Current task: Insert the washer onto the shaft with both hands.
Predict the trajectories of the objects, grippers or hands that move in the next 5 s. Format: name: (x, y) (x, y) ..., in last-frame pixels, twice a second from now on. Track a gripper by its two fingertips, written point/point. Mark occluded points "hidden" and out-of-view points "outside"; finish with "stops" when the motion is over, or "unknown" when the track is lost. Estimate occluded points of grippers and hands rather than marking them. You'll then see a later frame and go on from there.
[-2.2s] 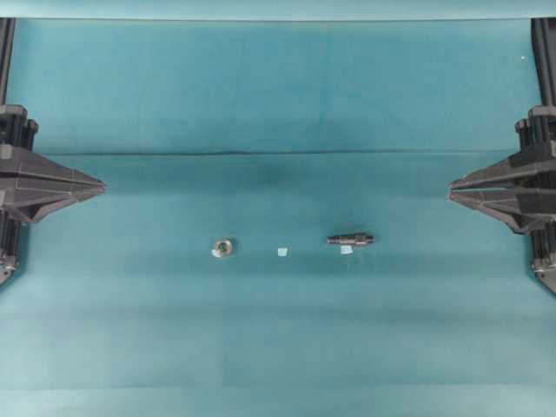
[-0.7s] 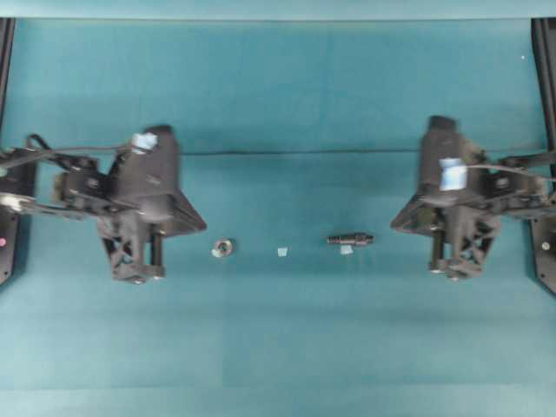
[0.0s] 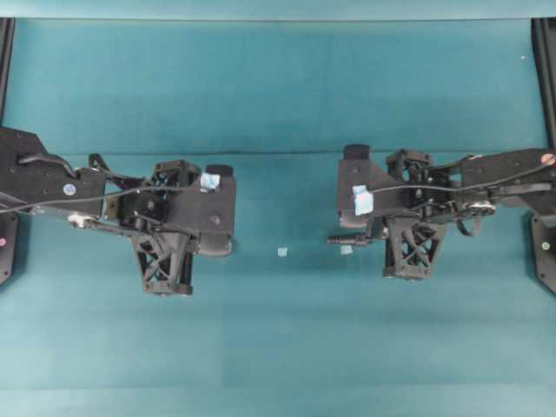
robot's left gripper: (224, 245)/(224, 247) (223, 244)/(223, 245) (226, 230)/(223, 263) (230, 227)/(227, 276) (231, 222)/(231, 269) (230, 224)/(231, 270) (230, 224)/(231, 270) (230, 224)/(231, 270) (230, 228)/(231, 270) (227, 242)/(227, 262) (230, 242)/(230, 262)
robot's right gripper: (370, 229)/(370, 229) (368, 224)/(368, 223) (363, 244)/(365, 197) (358, 247)/(360, 195) (362, 252)/(363, 200) (360, 258)/(360, 206) (360, 259)/(360, 208) (358, 261)/(358, 211) (359, 256)/(359, 216) (359, 242)/(359, 233) (360, 236)/(360, 231)

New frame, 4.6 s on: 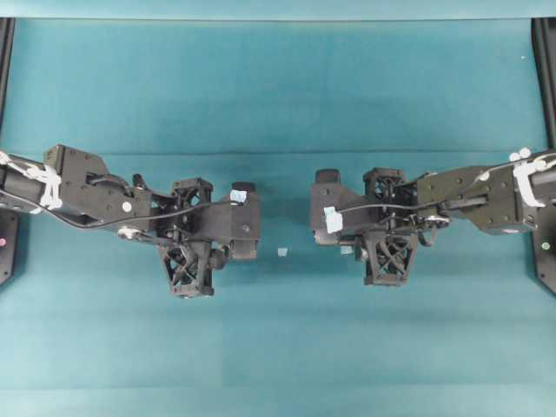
silver metal washer: (222, 248) (222, 248) (222, 248) (222, 248) (237, 243) (247, 246) (253, 248) (264, 249) (279, 250) (286, 252) (288, 254)
dark threaded metal shaft: (350, 239) (350, 239) (350, 239) (351, 237) (346, 230) (340, 238) (335, 246) (330, 251) (321, 255) (313, 257) (304, 256)
robot's left gripper: (229, 242)/(229, 262) (230, 242)/(230, 262) (230, 242)/(230, 262) (232, 241)/(232, 261) (240, 233)/(240, 254) (248, 228)/(248, 250) (249, 238)/(249, 260) (260, 238)/(260, 260) (278, 240)/(278, 262) (285, 242)/(285, 264) (285, 243)/(285, 266)
robot's right gripper: (359, 241)/(359, 233) (360, 237)/(360, 232) (360, 237)/(360, 232) (357, 236)/(357, 231) (353, 231)/(353, 226) (349, 242)/(349, 237) (341, 244)/(341, 239) (336, 254)/(336, 249) (329, 257)/(329, 252) (324, 258)/(324, 252) (314, 257)/(314, 252)

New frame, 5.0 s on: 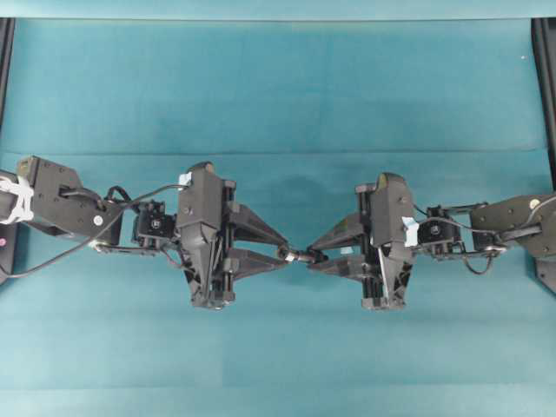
silver metal washer: (288, 254) (293, 256) (295, 258) (295, 259) (293, 263) (295, 263) (300, 262) (304, 261) (305, 262) (308, 258) (311, 254)
robot's left gripper: (285, 244)/(285, 266) (292, 248)/(292, 270) (295, 250)/(295, 272) (297, 252)/(298, 273) (297, 253)/(298, 275) (296, 254)/(297, 275) (306, 251)/(306, 273) (311, 251)/(311, 273) (315, 231)/(316, 283) (311, 230)/(311, 281) (256, 221)/(254, 273)

